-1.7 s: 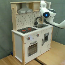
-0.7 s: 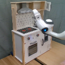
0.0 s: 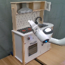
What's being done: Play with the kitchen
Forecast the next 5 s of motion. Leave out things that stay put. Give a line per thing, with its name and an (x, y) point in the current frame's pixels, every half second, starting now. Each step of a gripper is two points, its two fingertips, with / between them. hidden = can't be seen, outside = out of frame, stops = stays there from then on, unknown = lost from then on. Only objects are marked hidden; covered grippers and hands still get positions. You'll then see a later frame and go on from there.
gripper: (29, 21)/(31, 25) (28, 28)/(30, 30) (29, 34)/(31, 36) (30, 39)/(33, 40) (32, 41)/(34, 43) (33, 41)/(35, 44) (34, 40)/(36, 43) (35, 40)/(36, 44) (36, 40)/(36, 44) (36, 40)/(36, 44) (37, 40)/(36, 45)

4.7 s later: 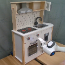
white oven door with window and grey handle: (33, 49) (33, 49) (33, 49) (33, 49) (33, 49) (33, 50) (34, 51) (35, 52) (36, 53) (36, 54) (37, 54)
gripper: (36, 40)/(36, 44) (37, 40)/(36, 45) (37, 40)/(36, 45) (36, 40)/(35, 45) (35, 42)/(35, 42) (36, 42)/(36, 42) (37, 43)/(37, 43) (38, 45)/(38, 45) (39, 46)/(39, 46) (39, 46)/(39, 46) (39, 47)/(39, 47)

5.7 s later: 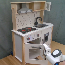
gripper: (40, 47)/(40, 48) (41, 46)/(40, 51) (42, 46)/(41, 51) (42, 46)/(41, 50) (41, 46)/(41, 50) (40, 44)/(41, 48) (40, 42)/(42, 46) (41, 39)/(43, 44) (43, 37)/(45, 41) (44, 34)/(47, 39) (44, 31)/(48, 36)

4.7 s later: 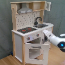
gripper: (44, 33)/(47, 37) (44, 31)/(48, 36) (44, 32)/(49, 36) (44, 33)/(49, 36) (43, 35)/(49, 38) (42, 37)/(48, 39) (41, 38)/(47, 40) (40, 38)/(45, 40) (39, 39)/(45, 40) (39, 41)/(44, 41) (40, 43)/(45, 43)

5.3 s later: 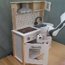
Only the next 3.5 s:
white oven door with window and grey handle: (37, 54) (37, 54) (37, 54) (37, 54) (37, 54) (36, 55) (36, 56) (36, 56)
gripper: (41, 45)/(46, 44) (41, 45)/(47, 44) (44, 45)/(44, 45) (45, 46)/(45, 46) (46, 48)/(46, 48) (47, 50)/(47, 50) (49, 51)/(49, 51) (48, 51)/(48, 51)

